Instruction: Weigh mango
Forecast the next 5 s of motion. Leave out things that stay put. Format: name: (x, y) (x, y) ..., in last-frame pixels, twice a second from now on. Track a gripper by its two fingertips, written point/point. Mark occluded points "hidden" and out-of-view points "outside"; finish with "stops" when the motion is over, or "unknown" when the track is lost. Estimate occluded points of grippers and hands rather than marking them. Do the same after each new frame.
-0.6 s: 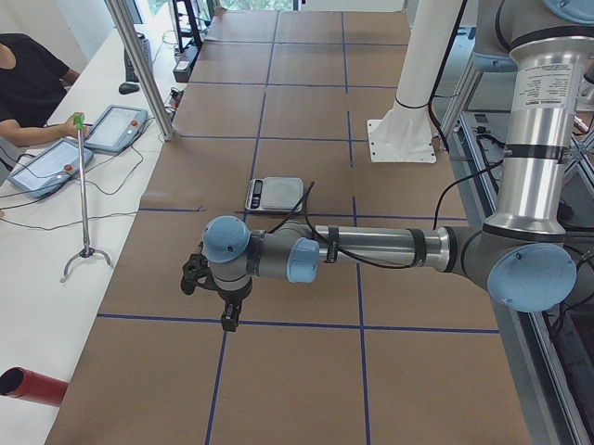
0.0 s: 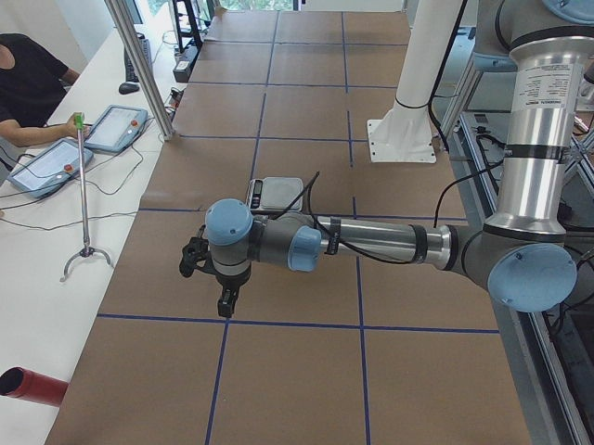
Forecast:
yellow mango: hidden hidden (279, 251) (279, 251) (279, 251) (279, 251) (273, 235) (267, 218) (262, 189) (263, 164) (269, 166)
black robot gripper: (225, 317)/(228, 306) (242, 294)/(246, 283) (260, 271)/(263, 259) (267, 264)/(270, 252) (271, 262)/(273, 250) (273, 264)/(276, 251) (267, 247)/(270, 234) (262, 229)/(265, 217) (259, 200)/(261, 188) (260, 174)/(262, 164) (267, 176)/(268, 165)

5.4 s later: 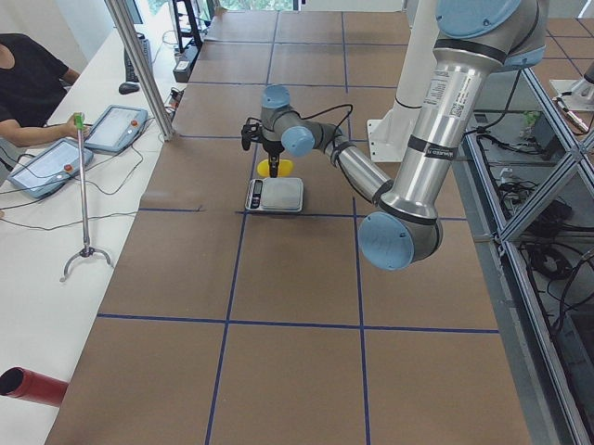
yellow mango: (275, 168) (275, 175) (276, 182) (277, 185) hidden hidden hidden (277, 185) stops
black robot gripper: (273, 177)/(274, 167) (274, 179)/(275, 169) (274, 180)/(276, 171) (264, 195)/(267, 186) (243, 224)/(247, 214) (221, 254)/(227, 242) (235, 301)/(240, 289) (249, 347)/(253, 335) (253, 345)/(256, 333) (256, 343)/(259, 332) (259, 342)/(261, 331)

